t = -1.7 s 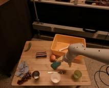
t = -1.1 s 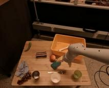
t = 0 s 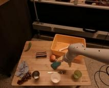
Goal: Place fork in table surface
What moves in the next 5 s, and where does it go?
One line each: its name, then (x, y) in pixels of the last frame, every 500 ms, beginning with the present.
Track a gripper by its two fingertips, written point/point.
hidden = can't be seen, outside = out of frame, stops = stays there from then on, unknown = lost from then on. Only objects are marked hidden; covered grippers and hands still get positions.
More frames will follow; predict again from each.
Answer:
robot's right gripper: (57, 61)/(68, 65) (58, 61)/(69, 65) (58, 62)/(69, 65) (58, 65)/(69, 67) (59, 67)/(70, 70) (60, 67)/(69, 71) (59, 67)/(68, 70) stops

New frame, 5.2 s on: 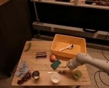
metal fork: (57, 72) (57, 72) (57, 72) (57, 72) (54, 72) (53, 72) (53, 72) stops
robot's right gripper: (59, 67)/(69, 70) (59, 67)/(68, 70) (57, 67)/(66, 70) (57, 67)/(66, 70) (59, 68)/(63, 70) (61, 69)/(62, 69) (61, 68)/(63, 69) (58, 68)/(65, 70) (57, 67)/(67, 70) (57, 67)/(67, 70) (55, 68)/(65, 70)

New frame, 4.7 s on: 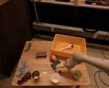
metal fork: (52, 72) (52, 72) (52, 72) (52, 72) (52, 72) (50, 72) (51, 72) (52, 68) (53, 64) (53, 62) (52, 62)
robot's right gripper: (57, 67)/(66, 70) (55, 68)/(64, 71) (54, 69)/(63, 71) (53, 69)/(63, 72) (56, 70)/(61, 71) (58, 70)/(59, 70) (59, 68)/(59, 69) (59, 64)/(60, 64) (61, 62)/(61, 62) (61, 60)/(62, 60) (61, 60)/(62, 60)

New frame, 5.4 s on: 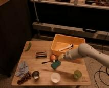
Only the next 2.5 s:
metal fork: (51, 61) (47, 63) (43, 64) (39, 65) (39, 66) (38, 67)
robot's right gripper: (59, 59)/(59, 59) (51, 57)/(52, 57) (49, 58)/(49, 58) (45, 61)/(47, 62) (42, 61)/(49, 63) (41, 61)/(50, 63)

